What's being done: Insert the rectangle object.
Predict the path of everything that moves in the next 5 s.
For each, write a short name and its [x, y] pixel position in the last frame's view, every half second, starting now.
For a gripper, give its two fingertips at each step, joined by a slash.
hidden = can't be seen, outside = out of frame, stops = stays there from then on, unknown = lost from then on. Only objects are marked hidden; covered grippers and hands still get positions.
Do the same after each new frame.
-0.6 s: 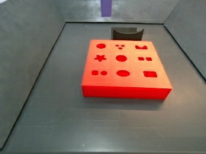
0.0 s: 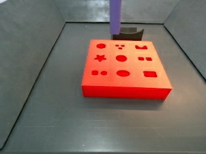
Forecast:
purple rectangular block: [115, 14] [120, 23] [125, 32] [130, 38] [133, 44] [137, 47] [143, 49] [155, 49] [160, 50] [159, 52] [156, 55]
gripper: outside [129, 13]/[113, 11] [132, 27]/[118, 23] [131, 41]/[121, 35] [133, 44]/[127, 37] [138, 46]/[133, 39] [143, 47]/[140, 40] [156, 46]/[152, 39] [163, 48]/[161, 40] [160, 52]/[159, 43] [158, 55]/[156, 46]

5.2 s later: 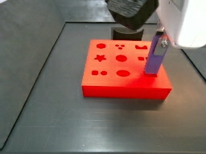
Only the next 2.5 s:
purple rectangular block: [156, 55] [159, 55] [160, 55] [157, 59] [154, 65] [151, 69]
gripper: [158, 54]/[155, 45] [162, 54]/[158, 45] [162, 54]/[158, 46] [160, 59]/[155, 50] [154, 61]/[151, 52] [155, 74]/[152, 65]

